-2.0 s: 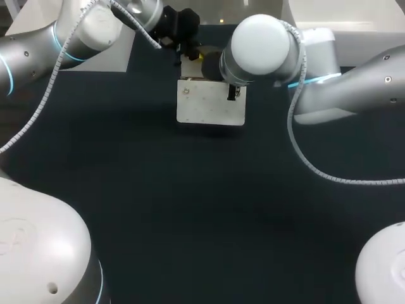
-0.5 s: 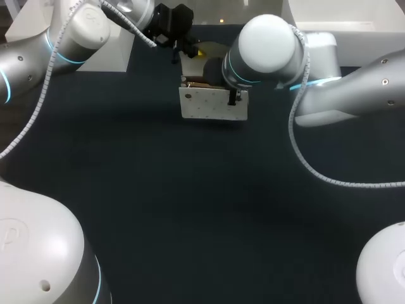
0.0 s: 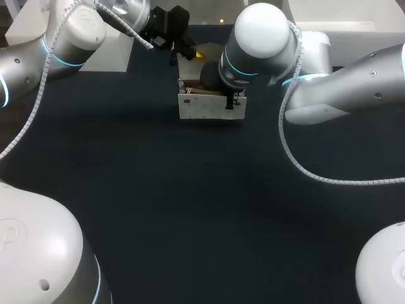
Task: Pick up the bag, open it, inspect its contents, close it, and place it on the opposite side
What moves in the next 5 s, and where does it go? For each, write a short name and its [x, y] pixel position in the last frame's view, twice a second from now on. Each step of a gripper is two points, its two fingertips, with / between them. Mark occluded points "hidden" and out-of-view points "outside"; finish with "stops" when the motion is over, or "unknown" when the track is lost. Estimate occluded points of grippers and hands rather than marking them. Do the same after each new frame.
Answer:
white handbag: [211, 86] [210, 88] [209, 90] [209, 90] [209, 90] [209, 92] [208, 95] [206, 98] [205, 101] [202, 103] [201, 106]
left gripper: [203, 54]/[204, 58] [202, 56]/[202, 59] [201, 57]/[202, 61] [201, 58]/[202, 61] [201, 57]/[202, 61] [200, 56]/[201, 60] [199, 62]/[200, 66] [199, 67]/[199, 72] [199, 71]/[199, 76] [198, 74]/[198, 79] [198, 78]/[198, 83]
right gripper: [228, 106]/[228, 100] [227, 110]/[227, 104] [225, 112]/[225, 106] [224, 112]/[224, 106] [224, 110]/[224, 104] [226, 101]/[226, 94] [226, 107]/[226, 95] [226, 114]/[227, 96] [225, 119]/[226, 97] [223, 122]/[225, 101] [222, 126]/[224, 105]

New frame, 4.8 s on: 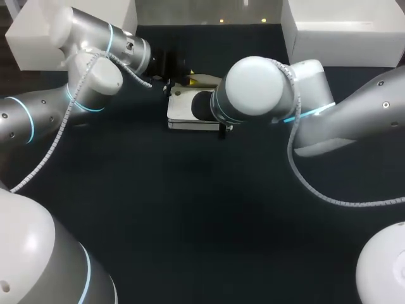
white handbag: [201, 105] [202, 108] [203, 110] [203, 111] stops
left gripper: [197, 76]/[197, 81] [199, 82]/[200, 86] [201, 86]/[202, 91] [202, 87]/[202, 92] [203, 87]/[203, 92] [203, 89]/[203, 94] [203, 89]/[201, 99] [202, 87]/[199, 104] [202, 83]/[198, 100] [203, 85]/[202, 91] [202, 98]/[201, 101]

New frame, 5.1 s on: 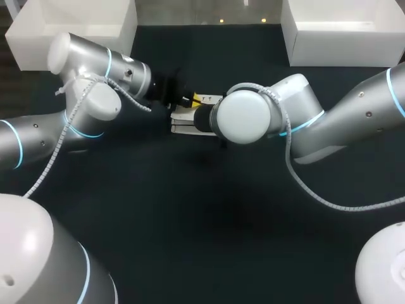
left gripper: [202, 101]/[201, 105] [201, 102]/[199, 106] [202, 101]/[201, 105] [203, 101]/[201, 105] [202, 103]/[201, 107] [203, 100]/[199, 110] [202, 89]/[197, 113] [191, 81]/[188, 109] [179, 79]/[177, 104] [175, 77]/[173, 101] [177, 78]/[171, 97]
right gripper: [222, 127]/[224, 106] [222, 127]/[224, 106] [222, 127]/[224, 106] [222, 127]/[224, 106] [222, 127]/[224, 106] [221, 127]/[223, 106] [223, 127]/[225, 106] [227, 122]/[229, 100] [230, 113]/[232, 92] [231, 107]/[233, 88] [233, 102]/[240, 87]

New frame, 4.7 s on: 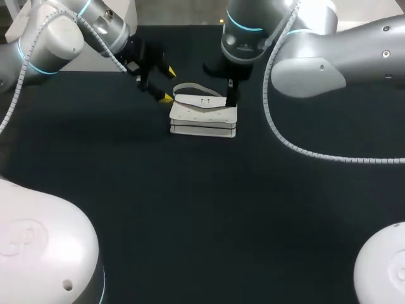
left gripper: [176, 77]/[173, 100] [178, 79]/[169, 94] [179, 82]/[165, 88] [181, 83]/[163, 87] [182, 83]/[163, 93] [177, 82]/[163, 101] [177, 83]/[167, 104] [178, 87]/[171, 106] [181, 93]/[173, 108] [182, 97]/[174, 110] [183, 101]/[176, 110]
right gripper: [230, 106]/[233, 88] [235, 99]/[245, 86] [239, 91]/[258, 84] [243, 85]/[266, 87] [244, 82]/[265, 97] [241, 81]/[259, 101] [238, 91]/[251, 109] [235, 96]/[245, 113] [233, 98]/[240, 112] [231, 98]/[238, 111] [229, 102]/[236, 112]

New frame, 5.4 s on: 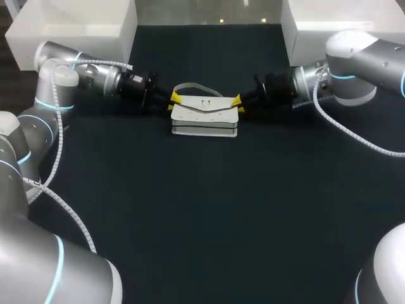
white handbag: [205, 114] [205, 114] [205, 114] [206, 114] [205, 113] [212, 111] [225, 109] [237, 107] [254, 104] [283, 96] [304, 89]
left gripper: [182, 103]/[177, 109] [182, 104]/[177, 110] [179, 101]/[173, 111] [171, 92]/[163, 111] [162, 90]/[155, 112] [154, 89]/[144, 109] [147, 86]/[132, 104] [139, 83]/[120, 98] [128, 82]/[104, 93] [111, 85]/[84, 90] [102, 90]/[73, 92]
right gripper: [231, 106]/[235, 110] [231, 107]/[235, 111] [231, 107]/[236, 114] [233, 107]/[240, 118] [232, 113]/[238, 118] [240, 113]/[244, 117] [252, 110]/[257, 113] [265, 107]/[270, 110] [282, 102]/[287, 106] [311, 93]/[317, 96] [333, 86]/[338, 88]

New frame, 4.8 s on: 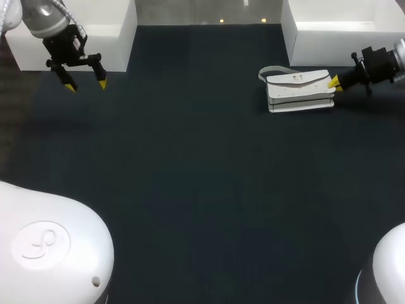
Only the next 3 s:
white handbag: [299, 91] [311, 86] [322, 83] [332, 80] [342, 78] [347, 79] [347, 80]
right gripper: [328, 87]/[333, 90] [340, 84]/[345, 86] [351, 80]/[356, 82] [362, 76]/[366, 79] [373, 72]/[376, 75] [378, 73]/[382, 76] [380, 65]/[390, 80]

